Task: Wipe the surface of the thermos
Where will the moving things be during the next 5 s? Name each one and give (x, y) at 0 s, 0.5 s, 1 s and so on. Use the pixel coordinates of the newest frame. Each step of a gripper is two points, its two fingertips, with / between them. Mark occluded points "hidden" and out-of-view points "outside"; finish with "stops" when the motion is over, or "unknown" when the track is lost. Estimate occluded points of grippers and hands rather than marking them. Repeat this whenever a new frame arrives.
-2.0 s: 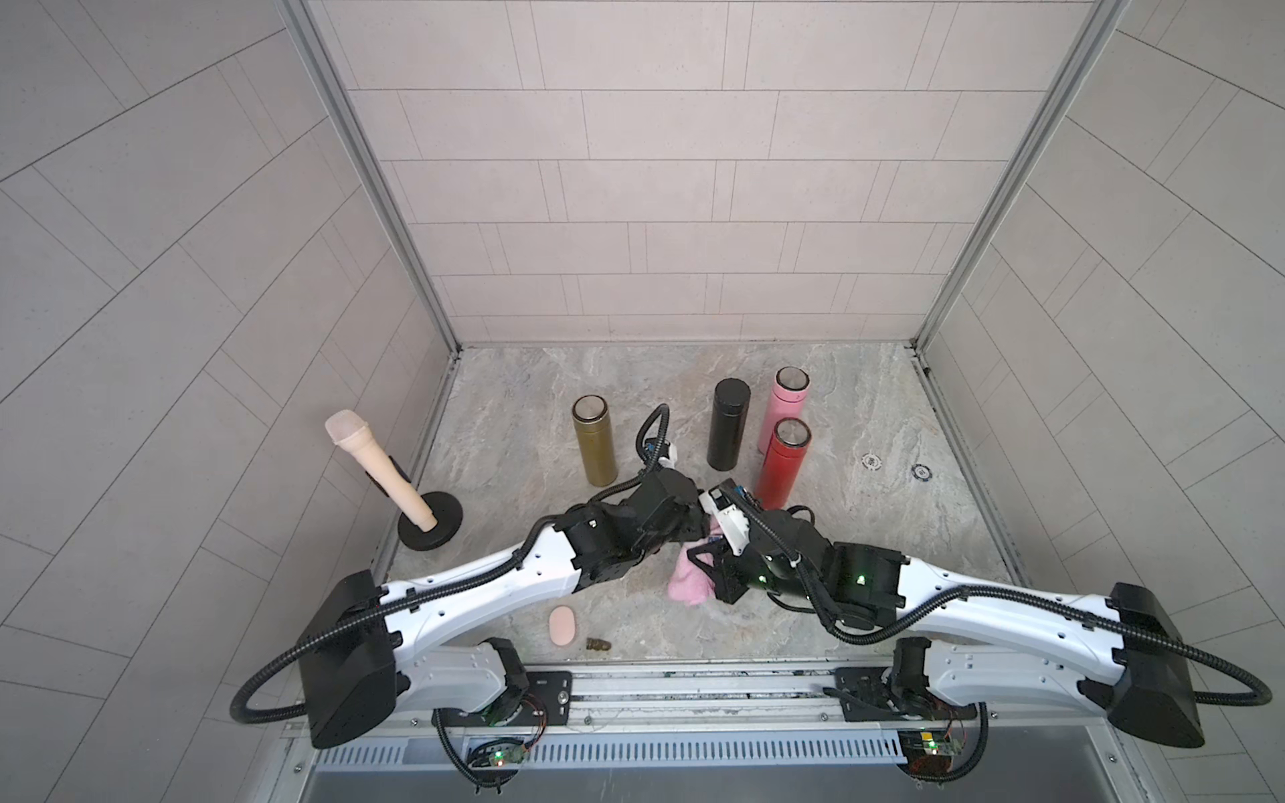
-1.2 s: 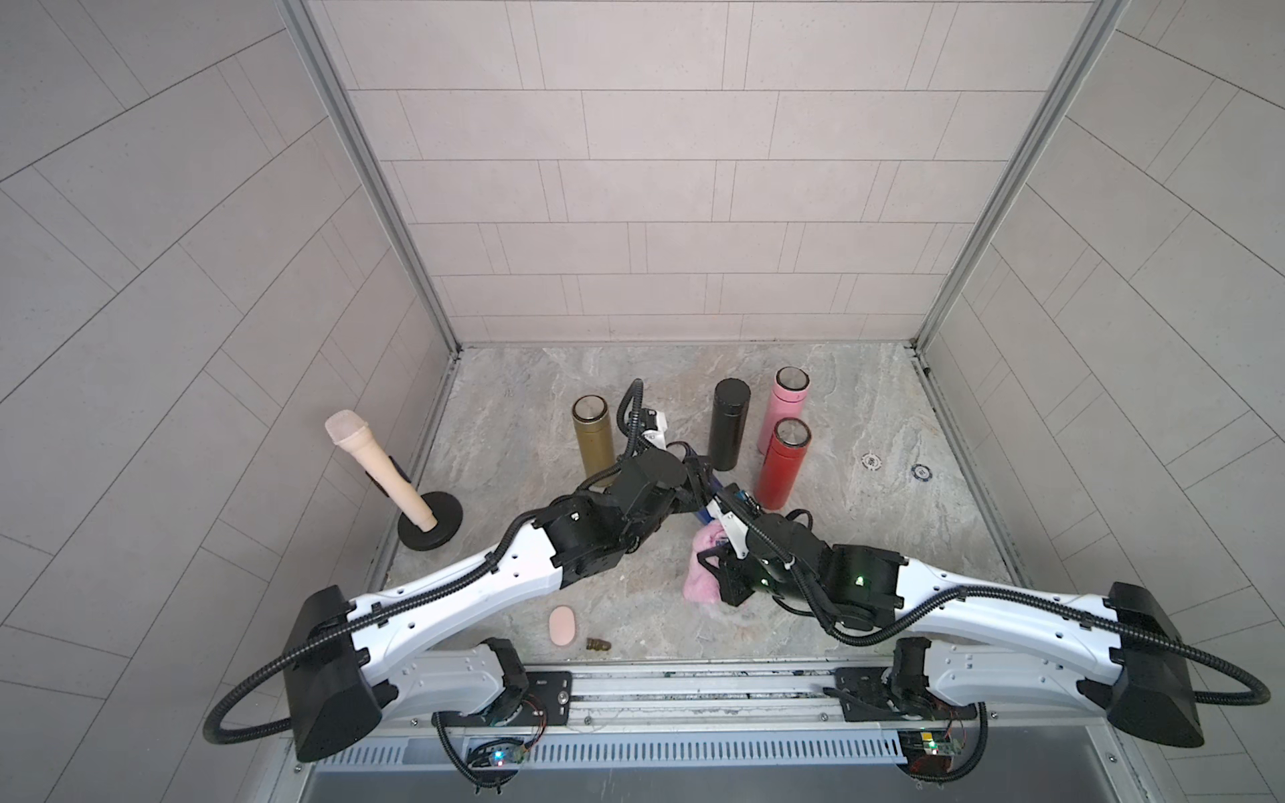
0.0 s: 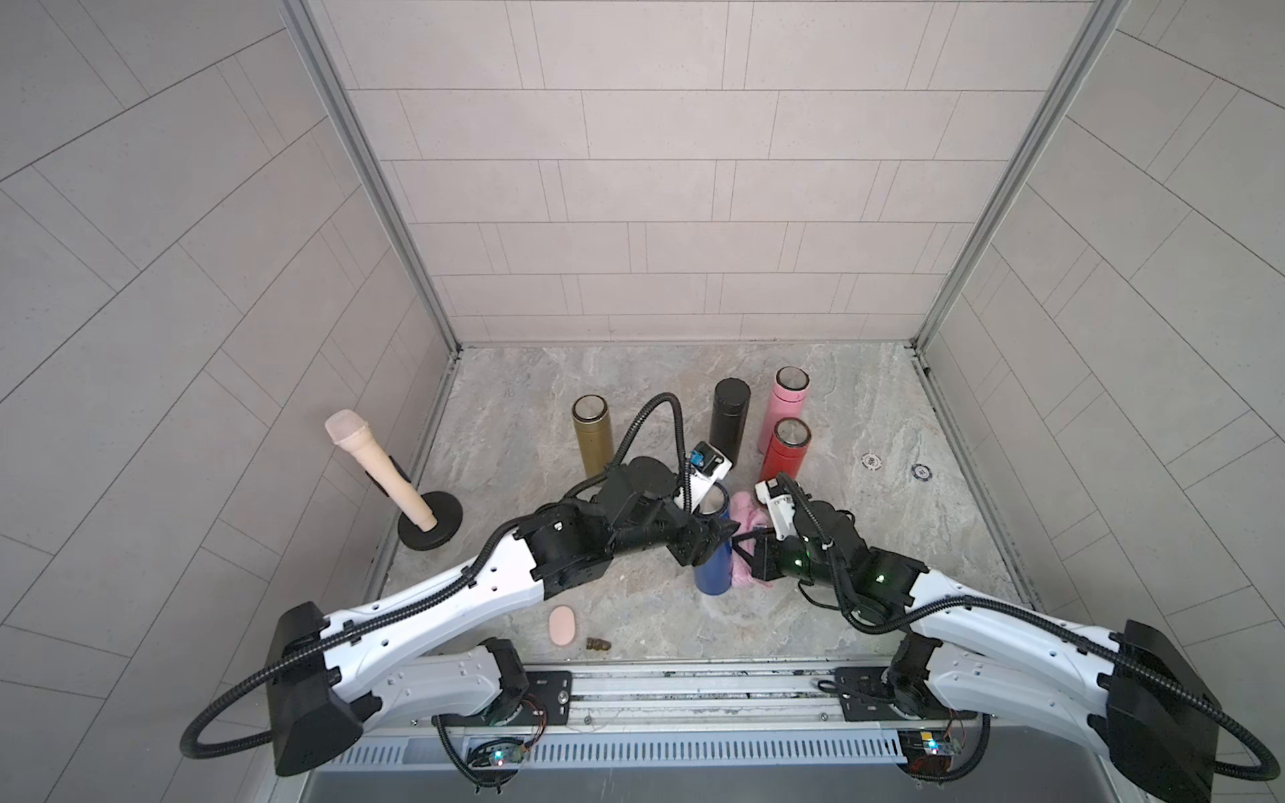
blue thermos: (713, 542) (706, 528) (699, 514) (691, 510) hidden (695, 514) (695, 540) (697, 554) (699, 545) (691, 524) hidden
pink cloth: (749, 538) (742, 545) (735, 552) (714, 549) (703, 549) (733, 534) (734, 510) (738, 507) (742, 531) (728, 540) (712, 557)
left gripper: (731, 520)/(713, 554) (723, 504)/(703, 537) (715, 488)/(694, 520) (708, 482)/(687, 512) (711, 481)/(693, 514) (712, 490)/(694, 528) (714, 520)/(696, 557) (716, 536)/(697, 571) (717, 527)/(697, 562) (713, 505)/(693, 540) (722, 492)/(702, 520)
right gripper: (731, 540)/(737, 534) (726, 547)/(732, 541) (722, 554)/(728, 548) (704, 546)/(710, 540) (693, 541)/(699, 535) (722, 534)/(728, 528) (721, 515)/(727, 509) (723, 513)/(729, 507) (726, 532)/(732, 526) (718, 540)/(724, 534) (698, 548)/(704, 542)

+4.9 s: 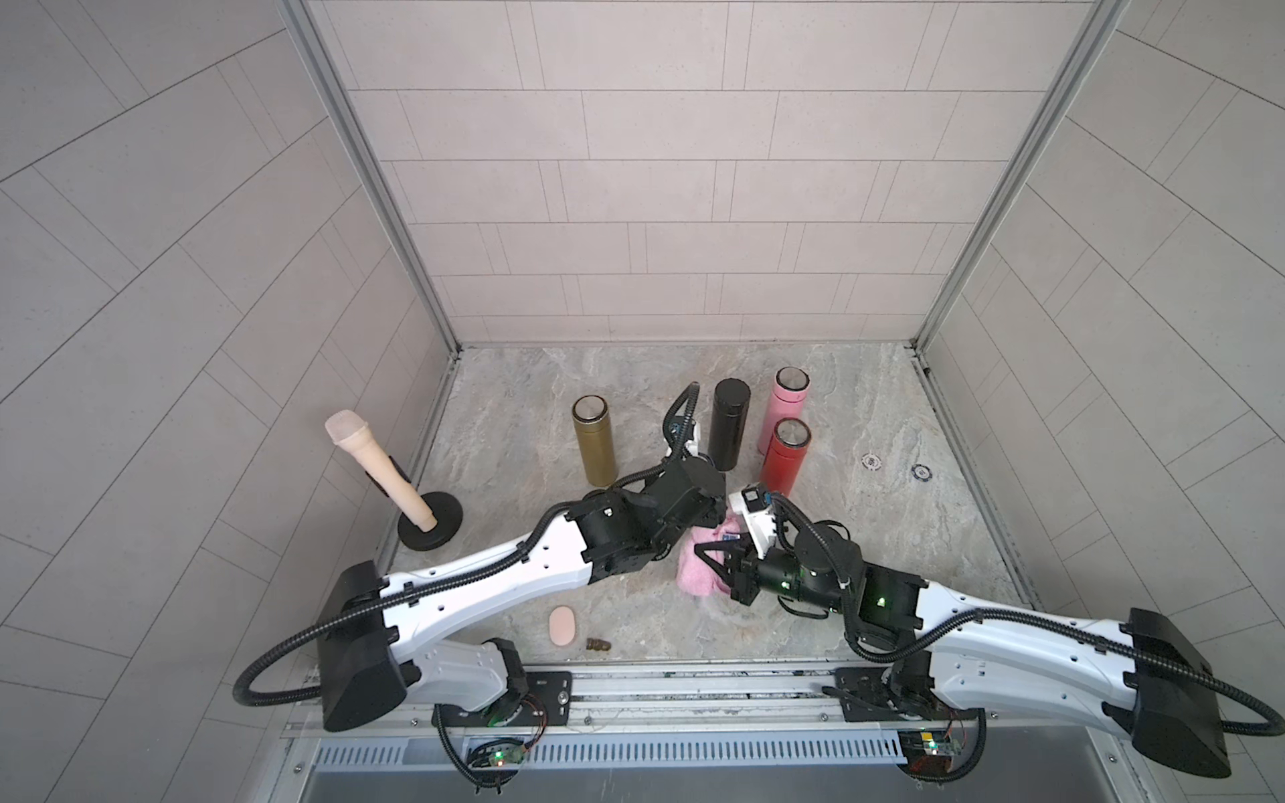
blue thermos: hidden (705, 496) (707, 528) (716, 555) (720, 557) (706, 542) (675, 508) (673, 488) (674, 490) (673, 501) (669, 527)
pink cloth: (707, 558) (731, 551) (745, 531) (746, 496) (752, 511) (745, 549) (711, 568) (665, 550) (679, 545) (717, 544) (722, 544)
left gripper: (723, 496)/(703, 522) (720, 477)/(701, 513) (718, 500)/(710, 535) (724, 522)/(725, 556) (730, 523)/(730, 556) (718, 507)/(712, 540) (685, 469)/(670, 506) (683, 454)/(667, 494) (684, 454)/(668, 494) (682, 465)/(665, 506) (685, 503)/(665, 538)
right gripper: (693, 548)/(699, 542) (719, 548)/(725, 542) (731, 532)/(737, 526) (734, 503)/(740, 497) (740, 520)/(745, 514) (733, 558)/(738, 552) (705, 579)/(710, 572) (659, 564)/(665, 558) (678, 550)/(684, 544) (719, 550)/(725, 544) (722, 551)/(728, 545)

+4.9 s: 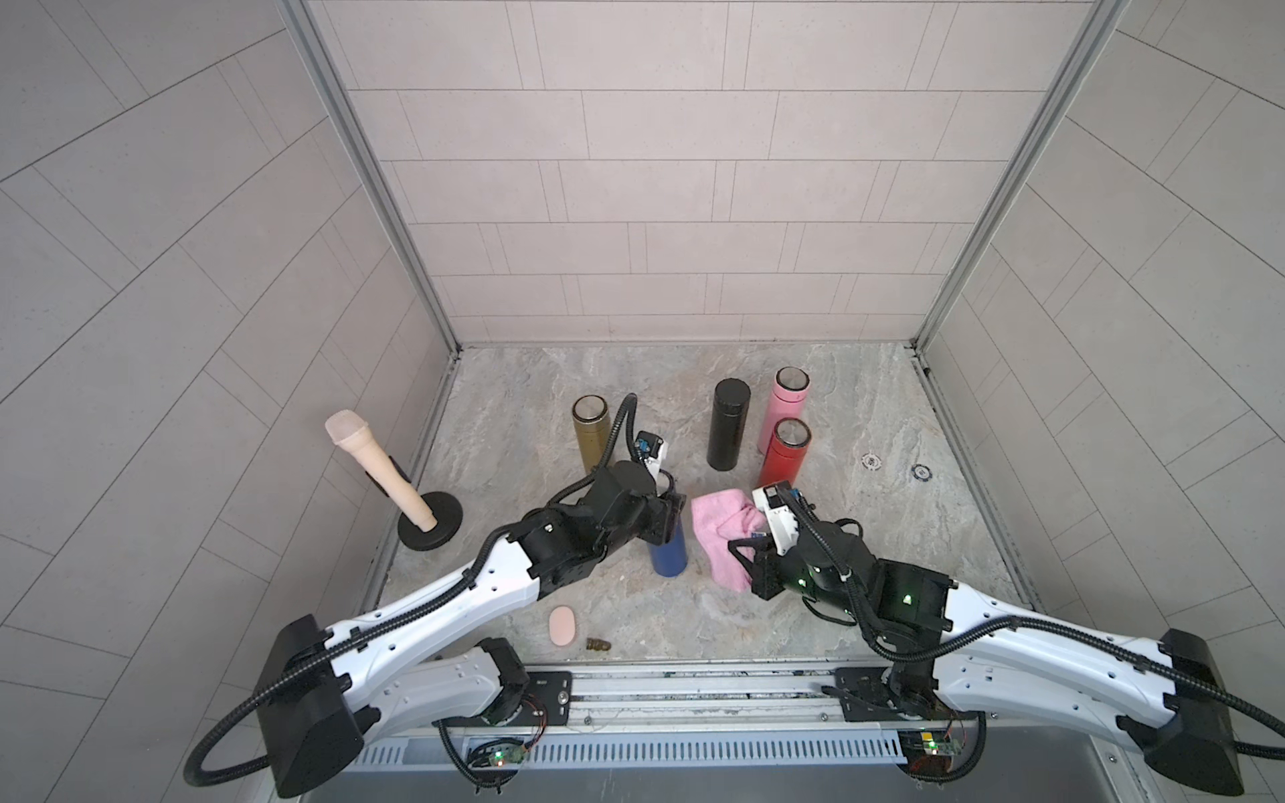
blue thermos: (665, 528) (685, 524) (687, 534) (681, 543) (686, 548) (695, 550) (695, 553) (691, 551) hidden hidden hidden
pink cloth: (727, 536) (705, 574) (717, 546) (731, 514) (726, 499) (701, 487) (727, 521) (708, 490) (707, 493) (719, 513) (732, 533)
left gripper: (681, 504)/(661, 538) (703, 500)/(683, 538) (705, 514)/(683, 548) (700, 530)/(677, 565) (706, 538)/(682, 572) (718, 539)/(690, 572) (714, 543)/(688, 577) (716, 539)/(687, 573) (710, 538)/(685, 574) (708, 516)/(687, 555) (707, 488)/(689, 531)
right gripper: (727, 544)/(733, 538) (703, 578)/(709, 572) (709, 548)/(715, 542) (724, 514)/(731, 508) (719, 502)/(725, 495) (699, 496)/(703, 488) (719, 528)/(724, 521) (704, 499)/(708, 491) (702, 504)/(708, 496) (713, 521)/(719, 514) (725, 538)/(731, 532)

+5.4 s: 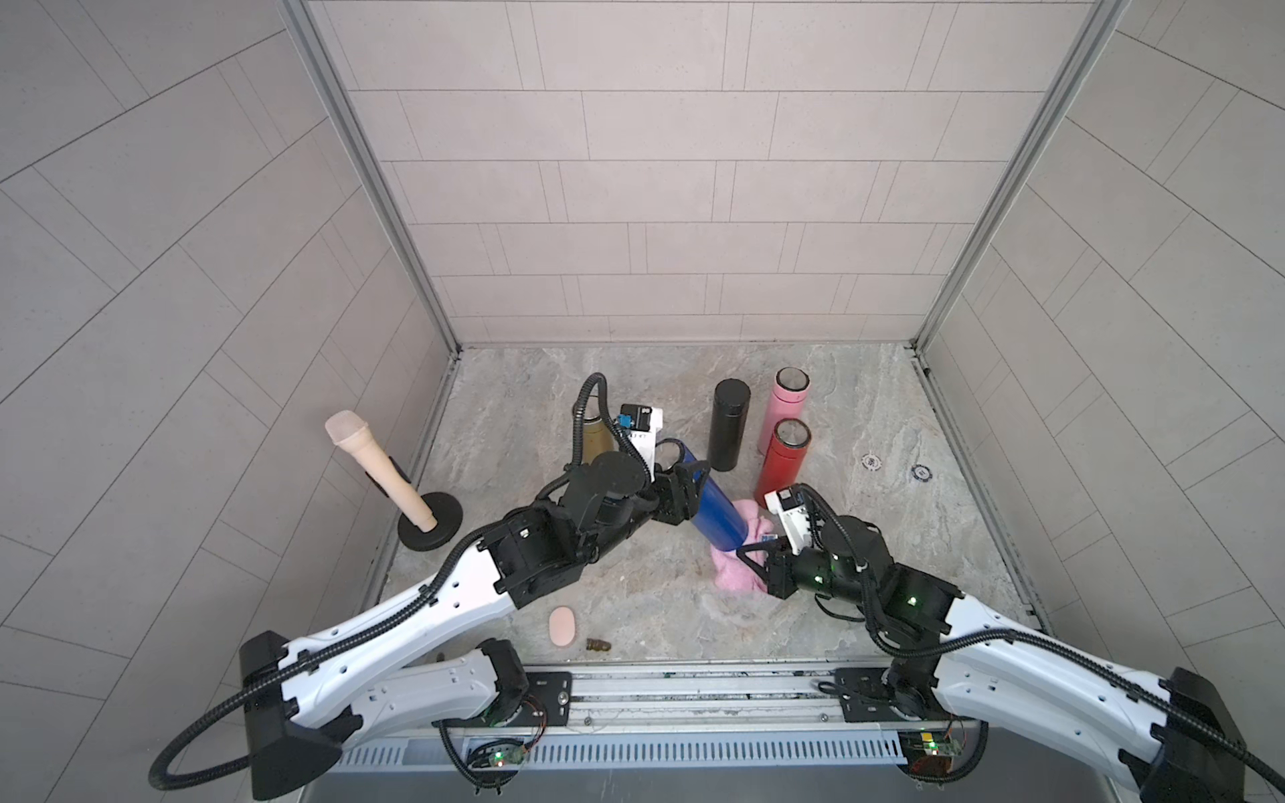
blue thermos: (703, 498) (685, 494) (695, 493) (694, 490) (697, 481) (718, 469) stops
pink cloth: (743, 550) (755, 528) (736, 549) (749, 548) (795, 524) (810, 521) (811, 522) (801, 521) (782, 521) (769, 522) (769, 521)
left gripper: (707, 466)/(691, 512) (689, 462)/(673, 508) (697, 459)/(681, 505) (703, 462)/(684, 504) (719, 462)/(692, 493) (745, 453)/(710, 476) (753, 448)/(705, 465) (726, 426)/(661, 435) (661, 404)/(597, 412) (622, 416)/(574, 420) (625, 417)/(578, 423)
right gripper: (735, 552)/(741, 546) (749, 536)/(755, 530) (731, 549)/(737, 543) (744, 546)/(750, 540) (789, 530)/(795, 524) (804, 528)/(810, 522) (804, 528)/(810, 522) (794, 527)/(800, 521) (775, 526)/(781, 520) (761, 526)/(767, 520) (760, 525)/(766, 519)

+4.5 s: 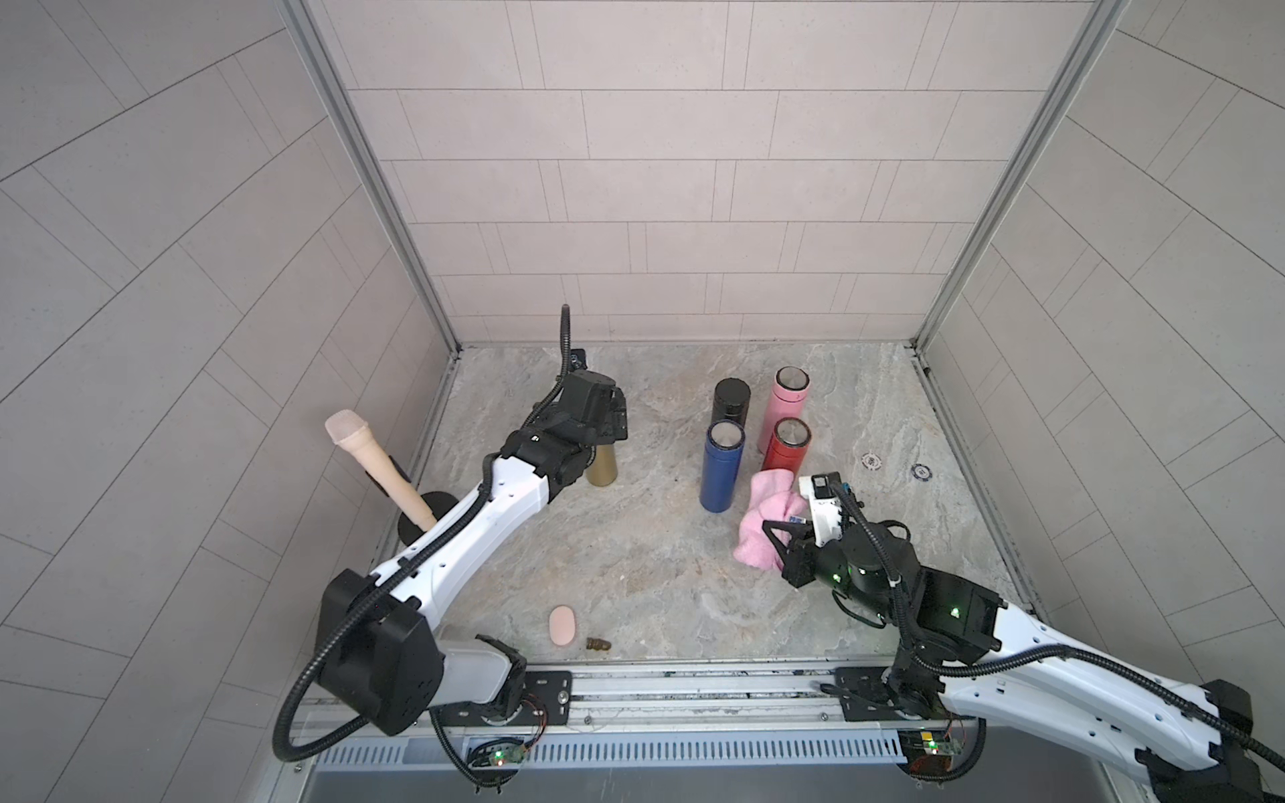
gold thermos: (594, 440) (595, 440) (597, 440) (598, 440) hidden hidden (645, 504) (641, 509) (650, 534) (664, 547) (675, 554)
pink cloth: (769, 522) (769, 521) (768, 520) (753, 521) (704, 539) (654, 557) (659, 570) (667, 553) (688, 558) (701, 568) (709, 574)
left gripper: (622, 416)/(574, 420) (625, 417)/(578, 423) (626, 418)/(581, 426) (626, 425)/(588, 435) (633, 452)/(607, 472) (640, 479)/(627, 509) (650, 479)/(635, 518) (654, 489)/(636, 527) (667, 508)/(644, 546) (681, 528)/(654, 567) (691, 544)/(661, 584)
right gripper: (761, 526)/(767, 520) (760, 525)/(766, 519) (758, 524)/(764, 518) (743, 524)/(749, 518) (693, 537)/(699, 531) (643, 549)/(649, 543) (657, 572)/(663, 565) (662, 556)/(668, 549) (681, 563)/(688, 557) (692, 573)/(698, 567) (697, 578)/(703, 572)

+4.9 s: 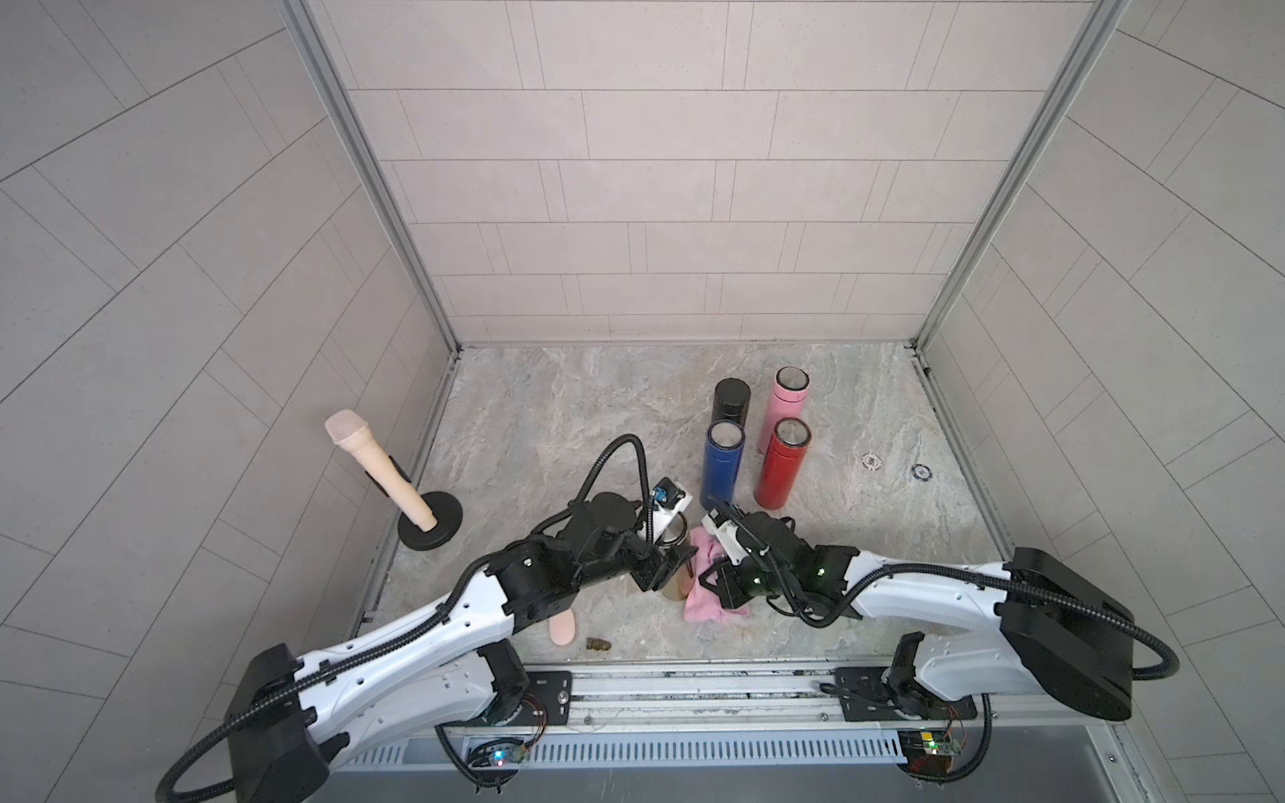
gold thermos: (675, 554) (676, 555) (678, 547) (677, 534) (672, 524) (666, 522) (675, 542) (686, 558) (685, 553) (681, 532) (681, 519)
pink cloth: (709, 576) (710, 564) (705, 566) (697, 574) (679, 570) (685, 565) (709, 550) (716, 524) (719, 531) (711, 571) (693, 573)
left gripper: (691, 544)/(661, 584) (693, 545)/(662, 585) (695, 533)/(667, 571) (692, 514)/(670, 548) (690, 502)/(668, 535) (685, 503)/(661, 542) (691, 526)/(663, 568) (702, 545)/(669, 583) (702, 540)/(669, 577) (697, 512)/(671, 553) (694, 495)/(676, 540)
right gripper: (697, 580)/(703, 574) (699, 569)/(705, 563) (694, 569)/(700, 563) (687, 575)/(693, 569) (671, 565)/(677, 559) (679, 563)/(685, 556) (699, 557)/(705, 551) (702, 535)/(708, 528) (706, 542)/(712, 535) (697, 575)/(703, 569) (678, 573)/(684, 567)

